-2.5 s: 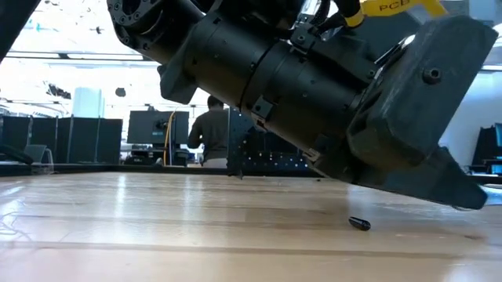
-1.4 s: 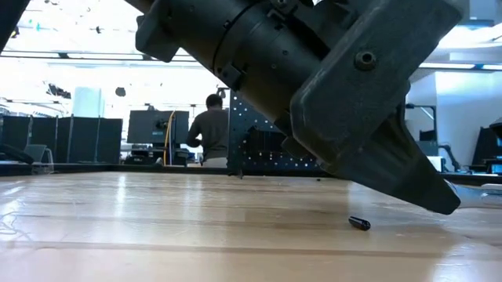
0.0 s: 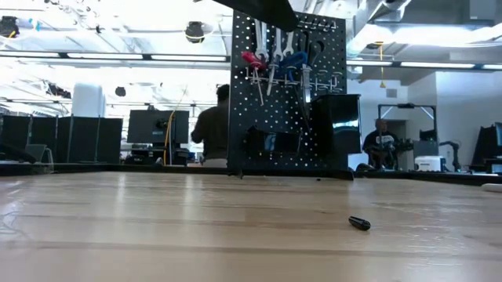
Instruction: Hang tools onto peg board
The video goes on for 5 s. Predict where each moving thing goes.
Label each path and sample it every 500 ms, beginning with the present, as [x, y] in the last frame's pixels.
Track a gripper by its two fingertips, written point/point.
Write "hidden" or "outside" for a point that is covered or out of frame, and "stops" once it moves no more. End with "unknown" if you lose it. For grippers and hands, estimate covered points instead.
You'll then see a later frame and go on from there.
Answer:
silver combination wrench: hidden [309, 27] [307, 32] [306, 34] [306, 35] [305, 36] [306, 37] [309, 35] [310, 34] [310, 39] [310, 39]
robot's left gripper: [286, 21]/[292, 25] [286, 20]/[292, 24] [286, 21]/[292, 26] [287, 21]/[292, 26] [287, 21]/[292, 26] [287, 21]/[293, 26] [287, 22]/[293, 26] [287, 22]/[293, 26] [287, 22]/[293, 26] [286, 24]/[292, 28] [250, 71]/[255, 77]
robot's right gripper: outside outside [310, 17]/[311, 19] [311, 21]/[311, 23] [309, 16]/[309, 18] [309, 20]/[309, 22] [309, 30]/[309, 33] [308, 33]/[309, 40] [313, 16]/[315, 35] [333, 25]/[338, 39] [400, 89]/[399, 96]

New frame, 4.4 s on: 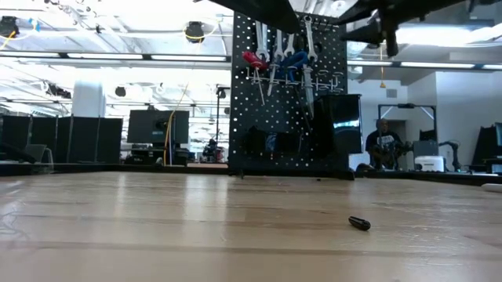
black pen with white logo: hidden hidden hidden hidden hidden hidden [488, 143] [425, 200] [408, 144] [404, 143] hidden
robot's left gripper: [287, 22]/[293, 27] [259, 55]/[263, 61] [245, 109]/[250, 116] [322, 91]/[326, 96] [328, 86]/[333, 90] [339, 80]/[345, 82] [365, 69]/[373, 64] [384, 125]/[394, 135] [368, 161]/[374, 173] [367, 167]/[371, 170] [351, 179]/[351, 179]
robot's right gripper: [332, 28]/[337, 42] [371, 67]/[372, 76] outside outside outside outside outside outside [454, 170]/[450, 171] [454, 169]/[448, 170] outside/[486, 166]

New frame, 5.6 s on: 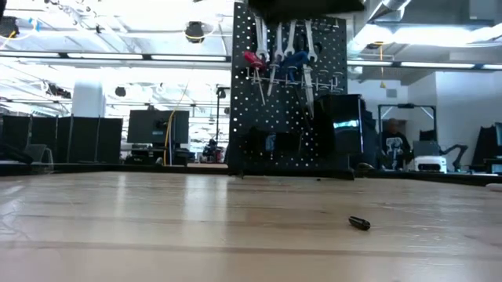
robot's left gripper: [360, 24]/[361, 24] outside outside outside outside [302, 37]/[301, 19] stops
robot's right gripper: outside outside outside outside outside outside [328, 50]/[330, 50] [322, 72]/[329, 74] [353, 53]/[358, 58] outside outside

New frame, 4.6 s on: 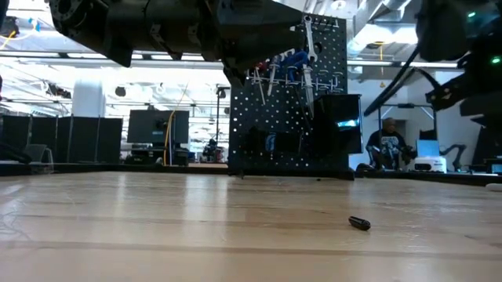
grey marker with orange cap: [500, 188] [497, 188] [495, 188] [448, 173] [390, 155] [352, 99] [319, 33] [323, 67] hidden hidden hidden
robot's left gripper: [301, 41]/[300, 23] [301, 39]/[300, 20] [301, 38]/[300, 20] [301, 38]/[301, 19] [302, 34]/[301, 15] [303, 31]/[302, 12] [303, 30]/[302, 11] [302, 36]/[301, 18] [302, 36]/[301, 18] [306, 29]/[305, 10] [310, 16]/outside
robot's right gripper: outside outside outside outside [447, 202]/[445, 200] [329, 55]/[331, 56] [314, 25]/[316, 25] [314, 63]/[317, 62] [317, 65]/[328, 62] [397, 91]/[405, 95] outside

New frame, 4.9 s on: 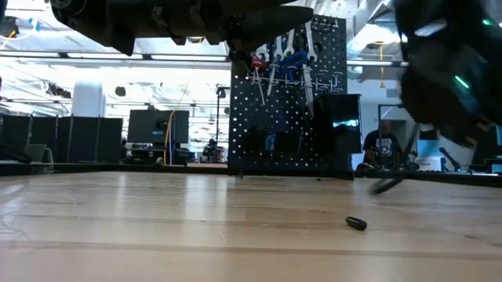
slim black pen: hidden hidden hidden [499, 193] [469, 156] [418, 93] [368, 31] [343, 35] [332, 63] hidden hidden
robot's right gripper: outside outside outside outside outside outside [357, 25]/[358, 24] [337, 11]/[338, 12] [323, 63]/[326, 63] [327, 50]/[337, 54] [442, 100]/[421, 106]

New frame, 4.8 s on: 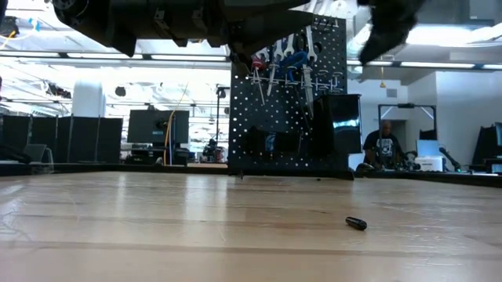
black pen: hidden hidden hidden hidden [369, 182] [315, 179] [289, 177] [288, 177] [287, 176] [286, 172] [298, 175]
robot's left gripper: [310, 21]/[310, 2] [310, 24]/[309, 5] [310, 21]/[310, 1] [310, 21]/[310, 1] [310, 21]/[309, 0] [310, 20]/outside [245, 19]/[240, 0] outside stops
robot's right gripper: [352, 63]/[355, 68] outside outside outside [485, 172]/[482, 171] [349, 53]/[348, 54] [303, 170]/[306, 165] [303, 157]/[313, 159] [297, 185]/[304, 185] [310, 194]/[310, 194] [344, 199]/[344, 199]

